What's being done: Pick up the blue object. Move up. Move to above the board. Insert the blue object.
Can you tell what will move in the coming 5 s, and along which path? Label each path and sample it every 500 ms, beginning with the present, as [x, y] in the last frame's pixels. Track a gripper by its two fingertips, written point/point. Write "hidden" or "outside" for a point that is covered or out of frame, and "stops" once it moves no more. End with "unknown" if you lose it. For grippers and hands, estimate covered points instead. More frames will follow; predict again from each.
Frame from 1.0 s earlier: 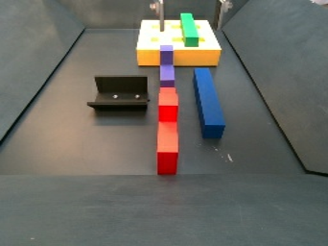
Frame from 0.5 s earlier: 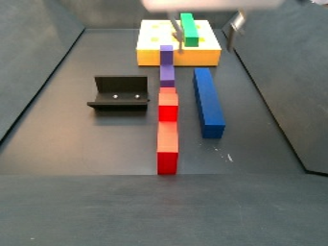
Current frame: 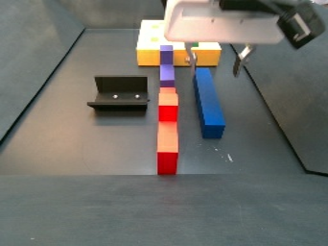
long blue block: [209, 102] [209, 102] [209, 102] [209, 102] [215, 103] [218, 103] [218, 100] [219, 97] [234, 64] [250, 31] [262, 4]
gripper: [192, 73]/[233, 74] [191, 86]/[230, 87] [191, 90]/[229, 92] [194, 93]/[231, 94] [195, 95]/[232, 95] [205, 96]/[222, 96] [206, 94]/[222, 94] [207, 91]/[223, 92] [208, 88]/[225, 89] [214, 47]/[234, 48] outside

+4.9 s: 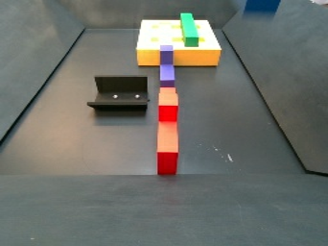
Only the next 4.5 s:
long blue block: [262, 4] hidden hidden hidden hidden hidden [161, 14] [163, 23] [164, 28] [165, 28]
gripper: outside outside outside outside outside outside [155, 9]/[168, 9] [156, 21]/[168, 21] [158, 24]/[170, 25] [158, 25]/[170, 25]

